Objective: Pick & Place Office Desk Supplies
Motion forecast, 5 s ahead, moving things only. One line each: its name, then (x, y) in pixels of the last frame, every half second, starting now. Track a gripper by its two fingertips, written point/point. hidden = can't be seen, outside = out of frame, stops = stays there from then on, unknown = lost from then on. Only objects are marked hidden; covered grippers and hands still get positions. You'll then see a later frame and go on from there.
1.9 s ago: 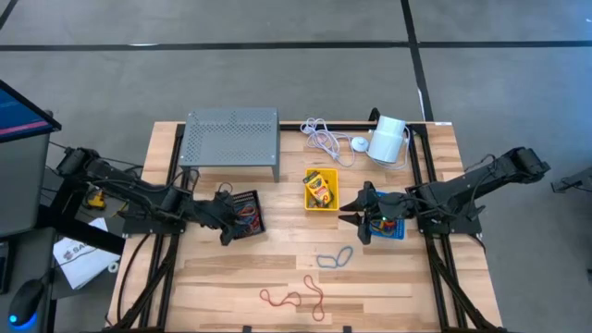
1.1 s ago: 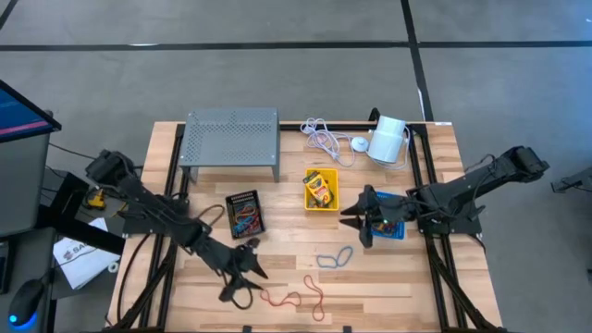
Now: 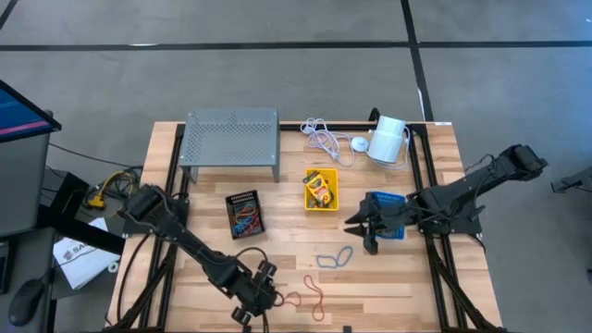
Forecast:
red rubber band: (280, 298) (280, 298) (280, 298) (280, 298) (281, 299) (274, 280) (253, 229) (250, 214) stops
robot's left gripper: (271, 294)/(264, 305) (271, 294)/(266, 305) (272, 293)/(267, 303) (271, 295)/(271, 295) (270, 301)/(270, 301) (279, 282)/(279, 282) (258, 225)/(258, 225) (247, 211)/(247, 211) (247, 212)/(247, 212) (246, 209)/(246, 209) (245, 216)/(245, 216)

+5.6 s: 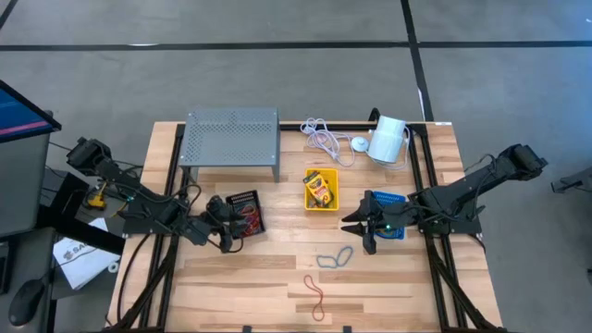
blue rubber band: (344, 256) (344, 256) (344, 256) (344, 256) hidden hidden hidden hidden hidden hidden (319, 231)
robot's left gripper: (245, 218)/(248, 226) (251, 219)/(253, 230) (274, 243)/(272, 257) (293, 230)/(293, 242) (291, 231)/(291, 243) (289, 232)/(290, 244) (289, 232)/(290, 244) (290, 232)/(290, 244) (293, 220)/(296, 231) (308, 226)/(308, 239) (311, 226)/(310, 239)
robot's right gripper: (341, 228)/(342, 221) (341, 228)/(342, 221) (345, 241)/(344, 233) (344, 255)/(344, 248) (340, 260)/(341, 253) (344, 251)/(344, 244) (344, 250)/(344, 250) (346, 244)/(346, 244) (336, 221)/(336, 221) (327, 224)/(327, 224) (325, 225)/(325, 225)

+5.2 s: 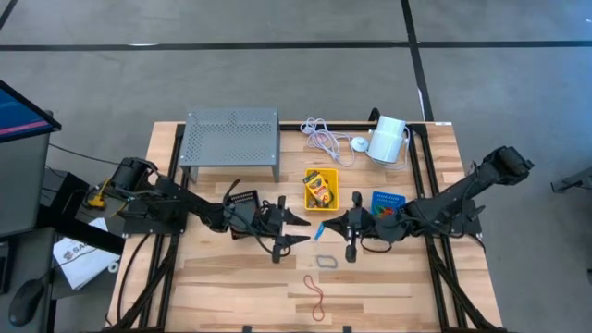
blue rubber band: (319, 231) (314, 229) (304, 228) (302, 228) (299, 225) (276, 217) (248, 212) hidden hidden (255, 222) hidden
robot's left gripper: (311, 225)/(310, 238) (311, 225)/(310, 238) (312, 225)/(312, 238) (310, 230)/(310, 230) (307, 227)/(307, 227) (286, 216)/(286, 216) (248, 214)/(248, 214) (246, 218)/(246, 218) (246, 218)/(246, 218) (244, 214)/(248, 222) (268, 218)/(271, 228)
robot's right gripper: (323, 224)/(323, 224) (321, 220)/(321, 220) (307, 222)/(307, 222) (308, 227)/(308, 227) (308, 233)/(309, 225) (307, 231)/(310, 214) (312, 225)/(315, 213) (319, 224)/(321, 214) (319, 224)/(322, 214) (320, 226)/(322, 216) (326, 243)/(328, 233)

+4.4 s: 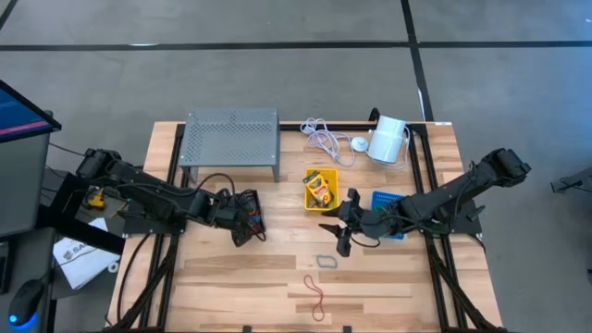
gray-blue rubber band: (327, 262) (327, 262) (327, 262) (327, 262) (327, 262) (327, 262) (327, 260) (321, 253) (314, 244) (306, 250) (304, 249)
robot's left gripper: (245, 215)/(248, 221) (260, 216)/(264, 225) (279, 220)/(279, 230) (277, 218)/(277, 228) (276, 221)/(276, 230) (276, 223)/(275, 233) (276, 223)/(276, 233) (276, 223)/(275, 233) (280, 225)/(279, 236) (303, 233)/(300, 248) (305, 246)/(302, 256)
robot's right gripper: (319, 225)/(322, 215) (325, 239)/(327, 229) (322, 268)/(322, 258) (320, 271)/(321, 264) (327, 271)/(328, 264) (329, 265)/(329, 264) (329, 262)/(329, 262) (327, 252)/(327, 252) (314, 250)/(314, 250) (310, 254)/(310, 254) (308, 252)/(308, 252)

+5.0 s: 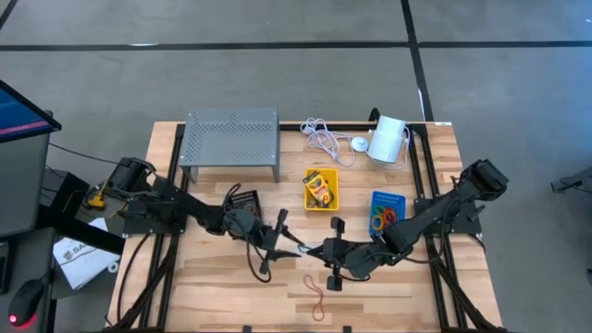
gray-blue rubber band: (304, 249) (299, 251) (300, 248) (298, 243) (280, 231) (263, 214) (254, 216) (252, 219) stops
robot's left gripper: (305, 246)/(302, 256) (303, 254)/(303, 254) (303, 252)/(303, 252) (305, 243)/(305, 243) (284, 231)/(284, 231) (263, 211)/(263, 211) (254, 205)/(254, 205) (247, 214)/(247, 214) (246, 218)/(247, 220) (250, 215)/(253, 223) (269, 264)/(265, 273)
robot's right gripper: (308, 252)/(308, 252) (303, 255)/(303, 255) (301, 259)/(302, 250) (297, 253)/(301, 237) (311, 250)/(313, 237) (324, 245)/(326, 235) (335, 237)/(338, 229) (337, 241)/(341, 233) (337, 239)/(341, 230) (337, 240)/(341, 232) (336, 252)/(339, 243)

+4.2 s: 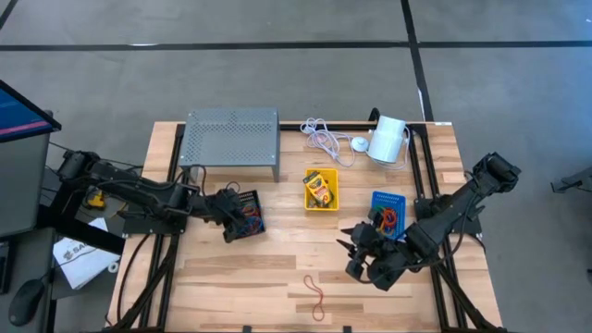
red rubber band: (314, 297) (314, 297) (314, 297) (314, 297) (314, 297) (314, 297) hidden hidden hidden (302, 271) (297, 265)
robot's left gripper: (246, 217)/(248, 223) (262, 228)/(260, 237) (282, 271)/(277, 281) (301, 269)/(296, 281) (283, 253)/(279, 265) (268, 234)/(265, 247) (266, 231)/(263, 244) (266, 231)/(263, 244) (266, 231)/(263, 244) (267, 229)/(265, 242) (280, 231)/(279, 240)
robot's right gripper: (337, 239)/(341, 231) (337, 242)/(341, 234) (336, 254)/(339, 246) (336, 262)/(339, 253) (317, 276)/(320, 269) (316, 292)/(318, 287) (319, 295)/(321, 290) (320, 291)/(320, 290) (322, 282)/(322, 282) (317, 268)/(317, 268) (301, 260)/(301, 260)

